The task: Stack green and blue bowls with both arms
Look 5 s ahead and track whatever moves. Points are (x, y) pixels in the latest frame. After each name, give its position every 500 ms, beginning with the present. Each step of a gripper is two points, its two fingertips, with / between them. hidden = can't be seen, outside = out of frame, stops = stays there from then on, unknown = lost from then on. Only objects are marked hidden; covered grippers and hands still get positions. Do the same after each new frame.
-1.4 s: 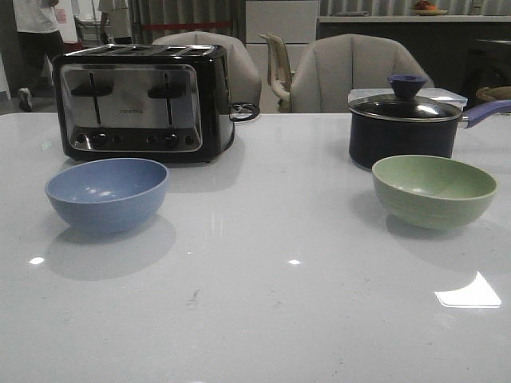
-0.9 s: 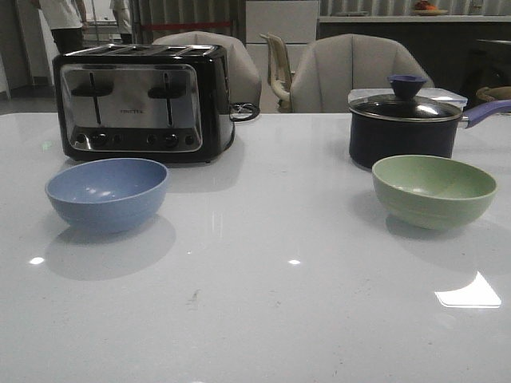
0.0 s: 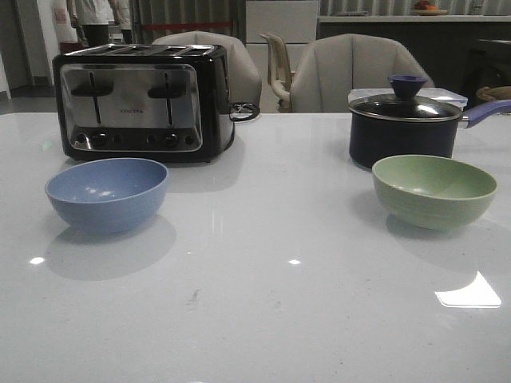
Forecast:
green bowl: (434, 191) (434, 191) (434, 191) (434, 191) (434, 191) (434, 191) (434, 191) (414, 169) (357, 163) (314, 197) (272, 230)
robot's right gripper: outside outside outside outside outside (477, 164)/outside (468, 199)/(495, 202) (469, 187)/(486, 189) (347, 167)/(361, 166) (300, 230)/(314, 227) (295, 184)/(327, 181)

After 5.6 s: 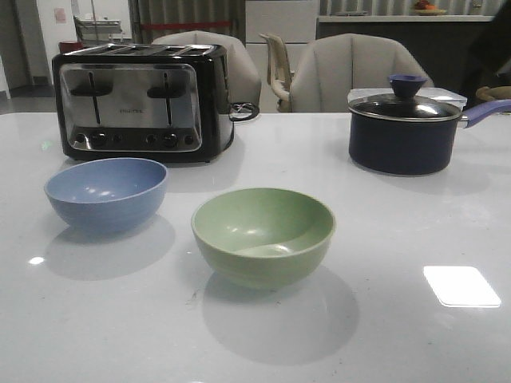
blue bowl: (107, 195) (107, 195) (107, 195) (107, 195) (108, 195) (111, 195) (112, 149) (206, 123) (255, 180) (262, 217) (261, 217)
robot's left gripper: outside outside outside outside (37, 167)/(77, 174) (66, 198)/(92, 202) (69, 158)/(80, 159) (162, 97)/(172, 99) (222, 173)/(233, 177) (221, 168)/(252, 180) outside/(197, 5)
robot's right gripper: (497, 66)/outside outside outside stops

